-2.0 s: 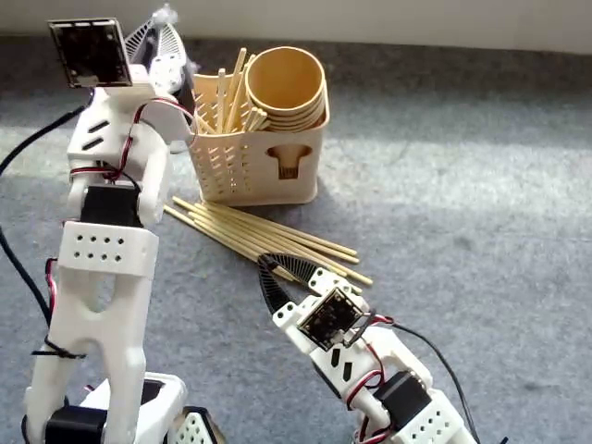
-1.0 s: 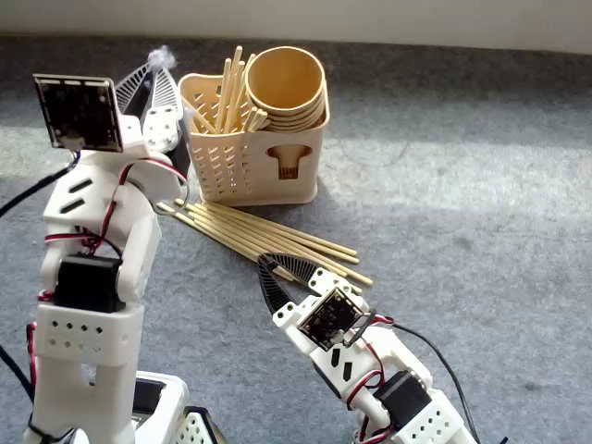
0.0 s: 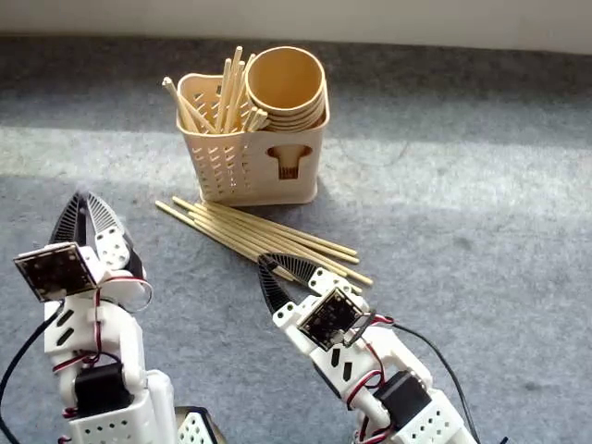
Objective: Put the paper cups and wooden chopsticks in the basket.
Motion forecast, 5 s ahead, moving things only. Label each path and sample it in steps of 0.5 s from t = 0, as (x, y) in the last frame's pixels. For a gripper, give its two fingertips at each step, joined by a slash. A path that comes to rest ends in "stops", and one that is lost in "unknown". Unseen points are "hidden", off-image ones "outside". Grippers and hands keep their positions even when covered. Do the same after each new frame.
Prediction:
left gripper: (79, 192)/(88, 192) (78, 233)/(87, 231) (98, 274)/(105, 272) (114, 299)/(121, 298) (109, 300)/(117, 298) (104, 301)/(111, 299) stops
right gripper: (261, 263)/(265, 257) (261, 263)/(265, 257) (265, 261)/(270, 256) (279, 257)/(285, 253) (273, 268)/(279, 264) (263, 277)/(269, 272) (250, 273)/(257, 266) (247, 269)/(258, 257) (249, 265)/(261, 252) (253, 260)/(262, 251) (257, 255)/(262, 249)

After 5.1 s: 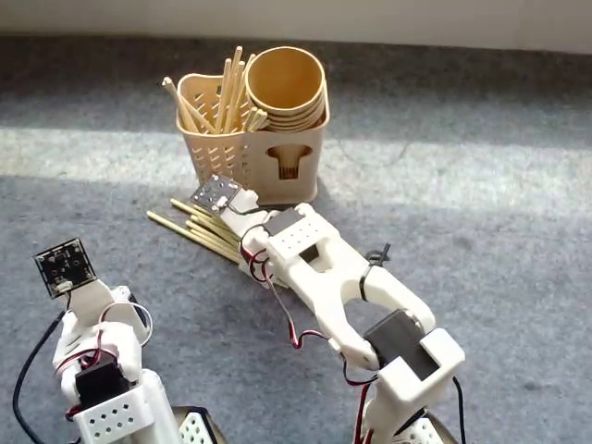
wooden chopstick: (259, 248) (254, 247) (249, 247) (227, 202) (204, 139) (203, 64) (215, 54) (216, 77) (222, 125) stops
right gripper: (258, 254)/(263, 249) (254, 254)/(259, 248) (251, 253)/(256, 248) (228, 211)/(234, 206) (204, 151)/(213, 146) (199, 75)/(211, 72) (211, 64)/(220, 60) (212, 78)/(224, 71) (216, 88)/(237, 74) (219, 116)/(241, 100) (215, 187)/(235, 171)

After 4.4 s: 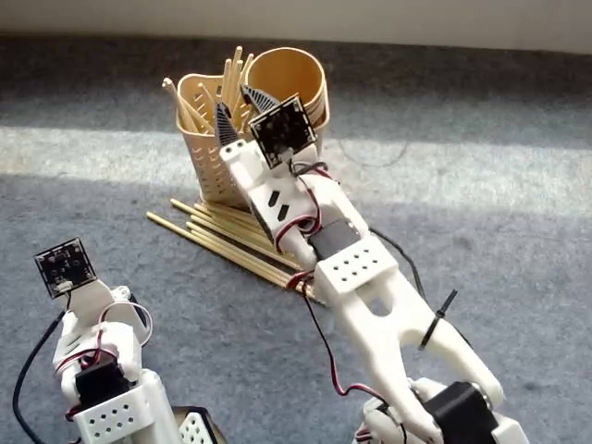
wooden chopstick: (217, 250) (217, 250) (217, 250) (217, 250) (217, 250) (217, 247) (217, 247) (220, 253) (220, 253) (220, 253) (213, 264)
right gripper: (219, 102)/(242, 86) (216, 172)/(236, 157) (212, 243)/(230, 227) (216, 260)/(231, 244) (218, 260)/(230, 243) (221, 252)/(233, 237) (228, 254)/(236, 243) (225, 261)/(231, 250) (228, 265)/(237, 249) (232, 262)/(242, 247) (231, 270)/(235, 263)

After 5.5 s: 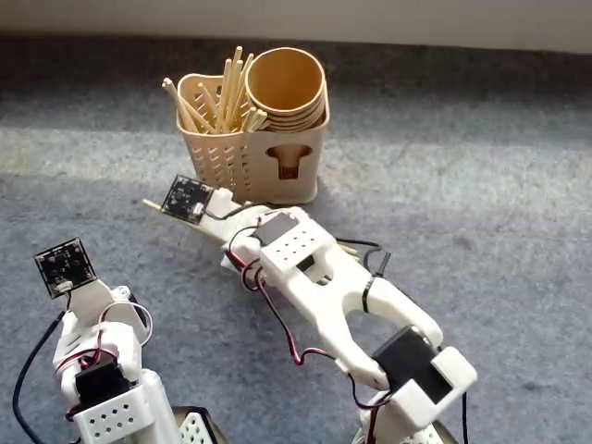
wooden chopstick: (218, 237) (212, 207) (206, 176) (186, 131) (168, 81) (163, 47) (170, 26) (183, 55) (197, 109) (203, 131) (203, 131)
wooden chopstick: (258, 256) (249, 235) (233, 214) (212, 172) (191, 124) (180, 84) (184, 61) (192, 80) (200, 120) (204, 136) (204, 136)
right gripper: (236, 249)/(240, 242) (231, 226)/(237, 219) (219, 204)/(227, 199) (198, 163)/(209, 157) (177, 112)/(191, 107) (166, 72)/(180, 66) (170, 45)/(185, 42) (176, 50)/(192, 43) (181, 70)/(200, 56) (192, 73)/(207, 63) (206, 114)/(218, 107)

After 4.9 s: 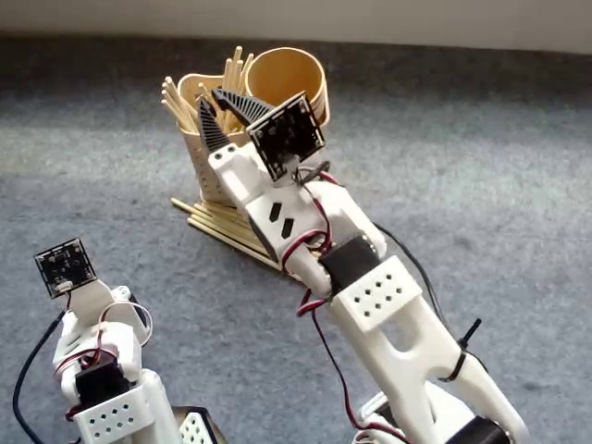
wooden chopstick: (257, 256) (257, 256) (257, 256) (256, 257) (255, 258) (254, 261) (254, 271) (251, 273) (249, 262) (240, 264) (226, 243)
wooden chopstick: (262, 251) (262, 251) (262, 251) (261, 252) (259, 253) (258, 256) (257, 265) (253, 268) (251, 258) (243, 261) (229, 239)
right gripper: (201, 98)/(214, 91) (227, 180)/(237, 173) (261, 237)/(272, 228) (274, 261)/(285, 250) (273, 264)/(285, 250) (272, 267)/(283, 253) (271, 274)/(278, 266) (268, 277)/(274, 271) (264, 273)/(269, 267) (252, 277)/(258, 271) (236, 259)/(244, 252)

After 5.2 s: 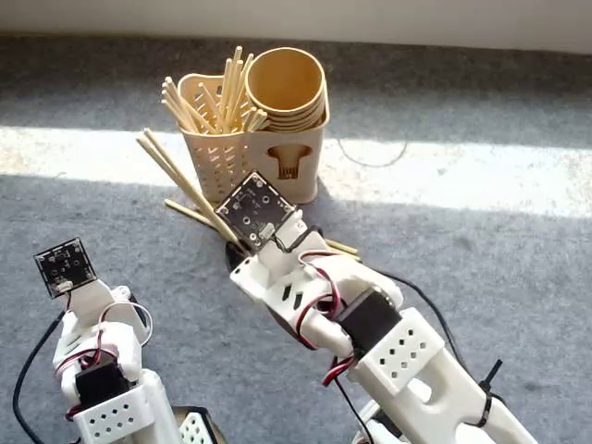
wooden chopstick: (220, 227) (186, 154) (181, 115) (176, 77) (189, 80) (205, 137) (209, 142) stops
wooden chopstick: (223, 222) (190, 149) (184, 111) (179, 73) (191, 77) (219, 118) (209, 134) stops
right gripper: (229, 244)/(238, 238) (191, 169)/(203, 164) (185, 129)/(197, 123) (179, 89)/(191, 83) (194, 92)/(204, 86) (199, 101)/(223, 86) (205, 150)/(219, 141) (247, 215)/(257, 207) (314, 241)/(324, 235) (340, 258)/(351, 250) (344, 266)/(358, 255)

